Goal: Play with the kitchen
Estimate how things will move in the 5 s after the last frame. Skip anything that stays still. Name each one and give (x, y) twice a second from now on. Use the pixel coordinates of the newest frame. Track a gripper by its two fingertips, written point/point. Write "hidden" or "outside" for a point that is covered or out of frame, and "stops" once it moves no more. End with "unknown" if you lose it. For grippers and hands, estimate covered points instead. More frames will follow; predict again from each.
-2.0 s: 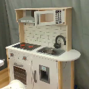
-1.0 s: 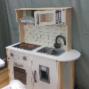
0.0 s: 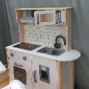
white robot gripper: (1, 57)/(7, 65) (4, 57)/(9, 65) (7, 58)/(11, 65) (10, 58)/(13, 66) (13, 59)/(15, 68) (16, 60)/(17, 69) (18, 61)/(19, 71) (20, 61)/(20, 71) (21, 62)/(22, 71) (21, 62)/(21, 70) (21, 62)/(21, 68)

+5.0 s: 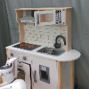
white toy oven door with window: (20, 76) (20, 76) (20, 76) (20, 76) (20, 76) (20, 76) (20, 76) (19, 76) (17, 77) (15, 78) (12, 78)
white robot gripper: (21, 62)/(21, 68) (21, 62)/(21, 70) (21, 61)/(22, 70) (21, 63)/(22, 69) (22, 66)/(22, 67) (21, 63)/(22, 70) (21, 62)/(22, 70) (20, 65)/(20, 68) (16, 67)/(17, 68) (13, 67)/(13, 69) (10, 68)/(10, 69)

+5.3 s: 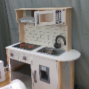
white robot gripper: (8, 68)/(8, 70) (6, 66)/(6, 71) (4, 64)/(5, 71) (1, 63)/(2, 72) outside outside outside (0, 51)/(3, 61) (2, 50)/(5, 61) (5, 50)/(8, 61) (8, 52)/(9, 63)

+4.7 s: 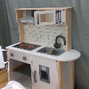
white robot gripper: (6, 50)/(8, 62) (8, 52)/(10, 63) (10, 54)/(11, 64) (13, 55)/(13, 65) (15, 56)/(15, 66) (17, 58)/(16, 67) (18, 60)/(16, 69) (19, 61)/(18, 70) (20, 62)/(19, 70) (18, 64)/(17, 72) (17, 65)/(16, 73)

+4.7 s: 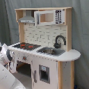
white robot gripper: (18, 65)/(17, 72) (16, 66)/(16, 73) (15, 66)/(14, 74) (14, 67)/(13, 74) (12, 67)/(11, 74) (10, 67)/(9, 74) (8, 67)/(7, 74) (6, 67)/(5, 74) (5, 67)/(3, 74) (5, 67)/(3, 74) (6, 67)/(4, 74)

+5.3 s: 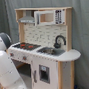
white robot gripper: (7, 67)/(5, 74) (8, 67)/(6, 74) (9, 66)/(7, 74) (10, 65)/(7, 73) (9, 64)/(7, 71) (9, 62)/(6, 69) (9, 60)/(6, 67) (8, 57)/(6, 65) (8, 56)/(6, 64) (7, 53)/(6, 62) (6, 51)/(5, 60)

